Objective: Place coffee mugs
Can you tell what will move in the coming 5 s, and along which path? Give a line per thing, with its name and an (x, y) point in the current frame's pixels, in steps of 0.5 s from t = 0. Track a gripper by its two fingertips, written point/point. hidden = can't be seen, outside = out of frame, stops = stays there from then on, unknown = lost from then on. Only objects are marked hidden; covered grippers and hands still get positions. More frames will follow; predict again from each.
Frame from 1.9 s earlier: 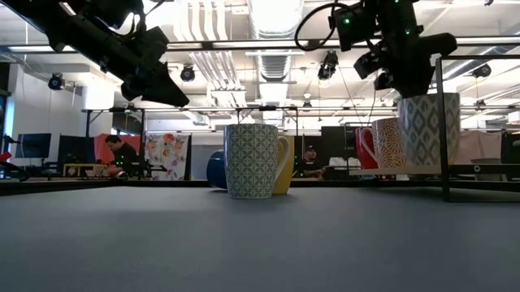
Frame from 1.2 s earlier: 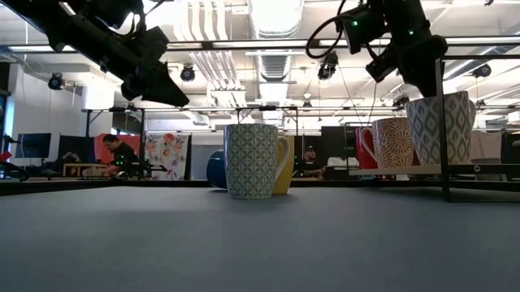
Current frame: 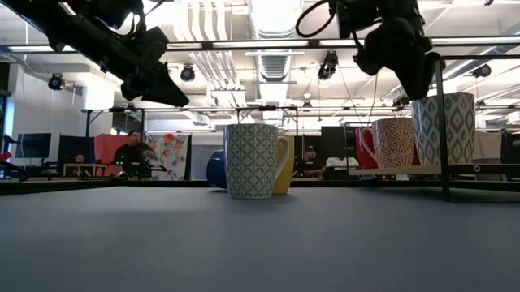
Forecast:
white mug with gray diamond pattern: (444, 130) (440, 131) (445, 132) (457, 133) (463, 133) (461, 134) stops
robot's right gripper: (416, 99)/(421, 102) (423, 105)/(424, 105) (435, 104)/(435, 104) (448, 110)/(448, 110) (446, 110)/(446, 110) (445, 112)/(445, 111) (445, 113)/(445, 113) (445, 113)/(445, 112) (442, 111)/(443, 111) (444, 113)/(446, 112) (431, 106)/(433, 105)

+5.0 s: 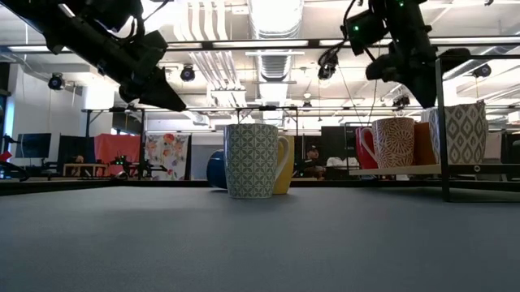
blue mug: (227, 169) (227, 169) (227, 169) (227, 169) (227, 169) (227, 169) (227, 169) (226, 169) (218, 167) (209, 165) (199, 163)
robot's left gripper: (182, 110)/(184, 109) (182, 109)/(184, 108) (183, 109)/(185, 107) (183, 108)/(185, 107) (187, 102)/(190, 100) (199, 126)/(203, 122) (216, 153)/(220, 146) (225, 162)/(228, 155) (227, 151)/(227, 151) (207, 141)/(207, 141) (200, 148)/(201, 147)
robot's right gripper: (431, 106)/(433, 105) (394, 98)/(396, 99) (429, 106)/(431, 106) (446, 111)/(448, 111) (401, 107)/(403, 107) (391, 101)/(393, 102) stops

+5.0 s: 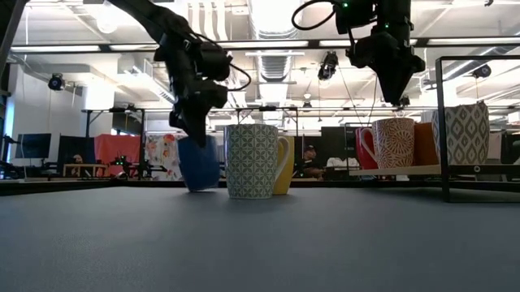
yellow mug: (272, 165) (272, 165) (272, 165) (272, 165) (274, 164) (280, 161) (304, 146) (352, 129) (389, 134) (404, 135) (408, 136)
robot's left gripper: (200, 148)/(201, 147) (210, 130)/(212, 127) (224, 72)/(224, 66) (214, 32)/(213, 24) (209, 31)/(208, 23) (207, 33)/(206, 25) (207, 32)/(206, 25) (211, 30)/(209, 23) (212, 31)/(211, 23) (211, 37)/(210, 30) (213, 37)/(212, 30)
robot's right gripper: (390, 101)/(394, 102) (379, 101)/(380, 102) (324, 103)/(322, 104) (309, 128)/(303, 128) (294, 134)/(287, 132) (292, 151)/(288, 149) (315, 136)/(315, 136) (377, 111)/(377, 111) (407, 115)/(407, 115) (421, 115)/(421, 115) (427, 120)/(421, 121)

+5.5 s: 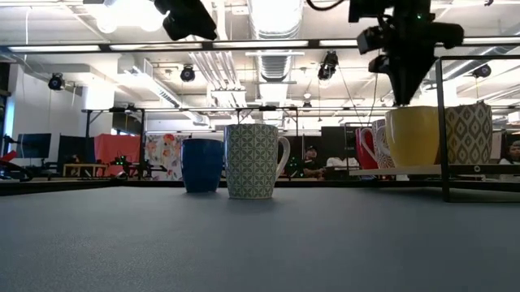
green patterned mug: (253, 161) (253, 161) (253, 161) (253, 161) (261, 157) (280, 147) (303, 136) (346, 120) (389, 104) (426, 106) (452, 115)
robot's left gripper: (213, 37)/(212, 30) (215, 70)/(213, 63) (199, 75)/(196, 68) (174, 48)/(172, 41) (168, 31)/(165, 22) (169, 32)/(166, 24) (169, 33)/(166, 25) (170, 35)/(168, 28) (173, 33)/(170, 25) stops
robot's right gripper: (406, 101)/(401, 102) (380, 89)/(377, 91) (315, 77)/(310, 80) (280, 114)/(272, 113) (267, 137)/(260, 135) (266, 136)/(266, 136) (304, 101)/(304, 101) (344, 75)/(344, 75) (386, 73)/(386, 73) (419, 73)/(418, 73) (445, 88)/(445, 88)

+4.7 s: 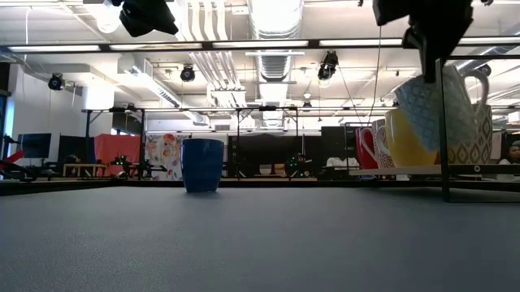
green patterned mug: (440, 109) (459, 119) (464, 117) (462, 117) (441, 119) (446, 120) (449, 123) stops
robot's left gripper: (175, 31)/(172, 23) (175, 30)/(173, 22) (175, 30)/(173, 22) (175, 30)/(173, 22) (175, 31)/(173, 23) (175, 32)/(172, 24) (175, 32)/(172, 24) (175, 32)/(172, 24) (170, 43)/(167, 36) (169, 47)/(166, 41) (174, 32)/(172, 25)
robot's right gripper: (429, 79)/(429, 79) (450, 90)/(450, 90) (454, 86)/(454, 86) (452, 87)/(452, 87) (433, 87)/(433, 87) (441, 87)/(441, 87) (442, 87)/(437, 89) (410, 72)/(410, 75) (404, 81)/(407, 84) (409, 84)/(401, 85) (413, 98)/(403, 99)

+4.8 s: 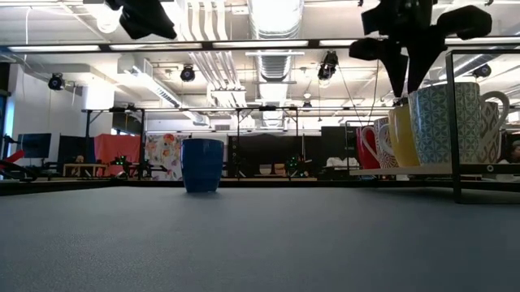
green patterned mug: (449, 124) (449, 124) (467, 121) (483, 120) (497, 120) (511, 120) (516, 121) (515, 121) (508, 121) (500, 121) (500, 121)
robot's right gripper: (410, 94)/(401, 95) (418, 96)/(409, 97) (432, 106)/(428, 107) (454, 96)/(451, 97) (474, 97)/(472, 97) (487, 100)/(484, 101) (492, 99)/(490, 100) (490, 100)/(488, 100) (486, 100)/(484, 101) (472, 92)/(470, 92) (453, 83)/(454, 84)

